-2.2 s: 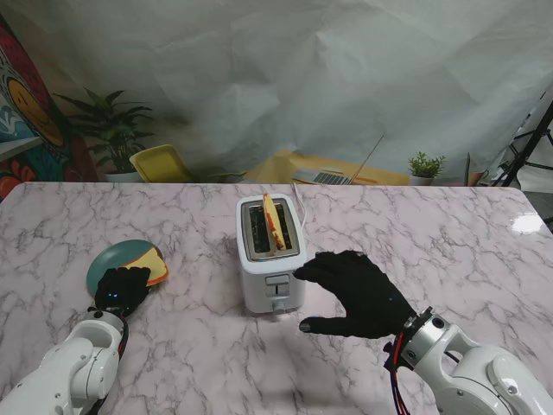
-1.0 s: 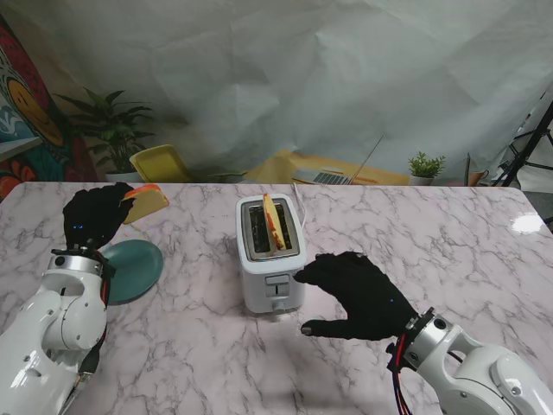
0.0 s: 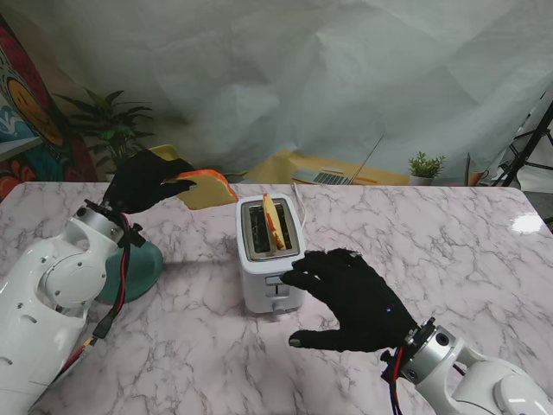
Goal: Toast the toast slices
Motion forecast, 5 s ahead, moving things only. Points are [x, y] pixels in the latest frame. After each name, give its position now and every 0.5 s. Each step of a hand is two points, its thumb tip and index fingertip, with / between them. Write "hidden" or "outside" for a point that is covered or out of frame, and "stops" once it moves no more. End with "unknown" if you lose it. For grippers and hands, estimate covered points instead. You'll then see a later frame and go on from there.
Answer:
toast slice with orange crust: [205, 189] [206, 191] [215, 197] [229, 207] [231, 206] [232, 211] [236, 213] [245, 209] [247, 209] [243, 221] [241, 214]
left black-gloved robot hand: [194, 183]/[193, 169] [200, 186]/[200, 165] [207, 192]/[205, 175] [220, 201]/[224, 189] [222, 201]/[227, 191] [222, 206]/[230, 197] [225, 207]/[234, 201] [239, 204]/[247, 195] [241, 202]/[248, 193] [238, 216]/[246, 208] [234, 210]/[242, 202]

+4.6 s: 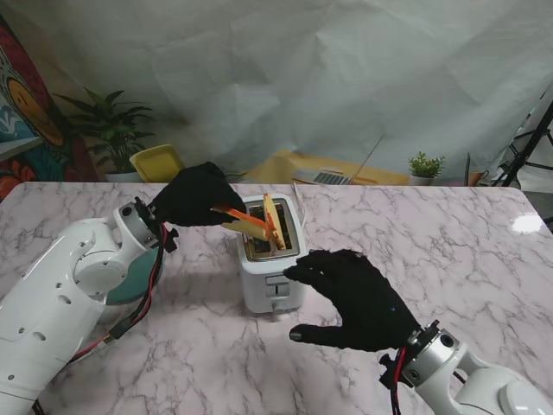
toast slice with orange crust: [243, 223] [241, 212] [229, 225] [236, 215] [245, 223] [246, 216] [229, 219] [211, 211] [202, 201] [199, 206] [195, 214]
left black-gloved robot hand: [238, 218]/[245, 211] [233, 208]/[241, 201] [217, 219]/[224, 211] [226, 210]/[235, 204] [237, 217]/[247, 212] [238, 211]/[248, 206] [219, 214]/[229, 208] [199, 206]/[209, 199] [195, 197]/[200, 182] [197, 200]/[186, 179] [204, 189]/[184, 181]
right black-gloved robot hand: [290, 335]/[284, 272] [292, 335]/[286, 272] [292, 335]/[287, 274] [294, 333]/[289, 273] [301, 331]/[296, 271] [304, 331]/[301, 272] [302, 332]/[298, 273] [298, 332]/[294, 274] [294, 332]/[290, 275] [292, 332]/[289, 275] [289, 332]/[285, 276]

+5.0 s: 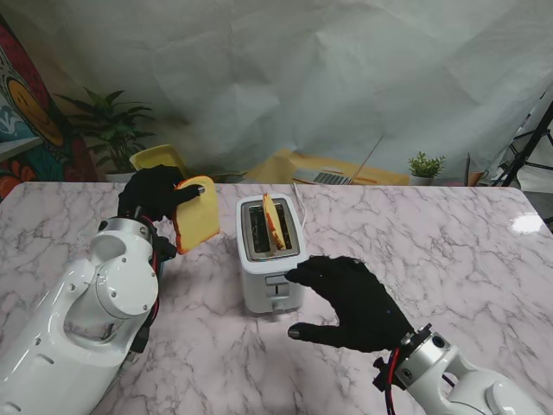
toast slice with orange crust: [195, 214] [203, 218] [210, 220] [216, 214] [227, 206] [233, 202] [239, 203] [243, 207] [246, 213] [249, 219] [249, 220]
left black-gloved robot hand: [204, 189]/[184, 181] [210, 189]/[189, 182] [214, 190]/[194, 185] [217, 185]/[197, 183] [226, 178]/[207, 177] [235, 175]/[216, 174] [240, 175]/[222, 176] [244, 174]/[227, 178] [246, 177]/[230, 181] [250, 185]/[232, 186] [251, 195]/[231, 188]
right black-gloved robot hand: [289, 332]/[285, 276] [282, 333]/[278, 273] [277, 333]/[274, 271] [278, 331]/[275, 268] [283, 321]/[282, 251] [288, 321]/[289, 251] [294, 320]/[296, 251] [297, 320]/[299, 251] stops

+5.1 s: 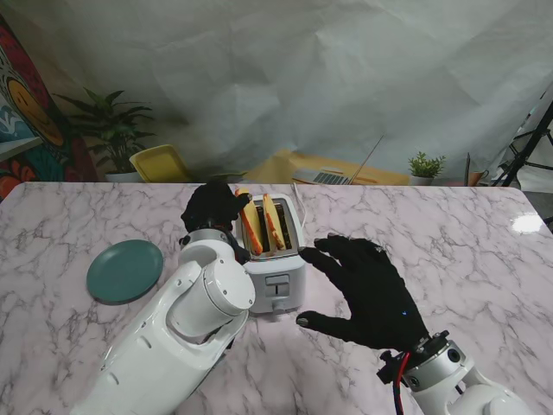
left black-gloved robot hand: [251, 196]/[231, 188] [252, 195]/[235, 184] [250, 192]/[231, 187] [247, 196]/[230, 189] [243, 194]/[231, 184] [240, 190]/[231, 179] [248, 206]/[237, 191] [247, 223]/[234, 210] [252, 223]/[236, 206] [253, 213]/[241, 182] [237, 235]/[219, 192]
right black-gloved robot hand: [297, 321]/[300, 252] [298, 320]/[301, 251] [297, 321]/[300, 251] [296, 322]/[298, 252] [296, 322]/[298, 253] [295, 322]/[297, 254] [296, 322]/[298, 254] [294, 322]/[295, 254] [292, 322]/[293, 254] [290, 323]/[292, 255] [290, 327]/[291, 259]

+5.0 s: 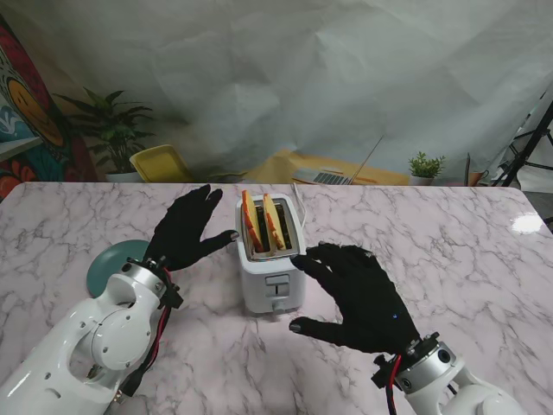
grey toaster lever: [277, 280] [277, 280] [277, 280] [277, 280] [277, 280] [277, 280] [277, 280] [277, 285] [277, 291] hidden hidden
left black-gloved robot hand: [237, 235]/[219, 192] [234, 255]/[225, 214] [239, 267]/[239, 225] [243, 270]/[247, 231] [244, 271]/[249, 234] stops
right black-gloved robot hand: [290, 327]/[291, 259] [291, 329]/[292, 261] [292, 333]/[293, 265] [289, 343]/[286, 288] [277, 352]/[270, 312] [262, 340]/[258, 304] [260, 318]/[262, 288] [260, 319]/[264, 291] [258, 322]/[263, 298] stops

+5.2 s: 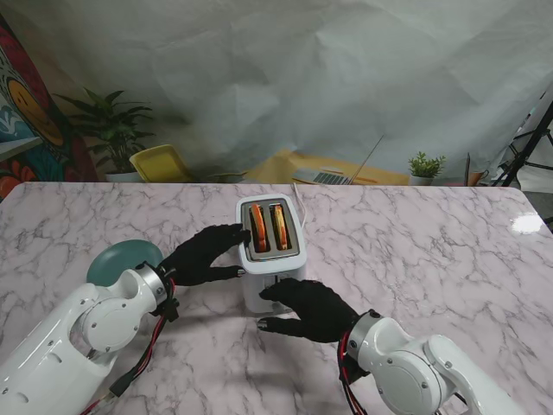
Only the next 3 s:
left black-gloved robot hand: [245, 272]/[250, 234] [244, 271]/[248, 234] [231, 268]/[229, 229] [216, 278]/[206, 239] [209, 294]/[194, 258] [211, 302]/[199, 269] [213, 303]/[202, 271]
right black-gloved robot hand: [258, 324]/[260, 295] [278, 306]/[281, 257] [310, 302]/[314, 247] [330, 304]/[335, 254] [340, 300]/[345, 256] [340, 297]/[346, 258] [344, 298]/[351, 261]

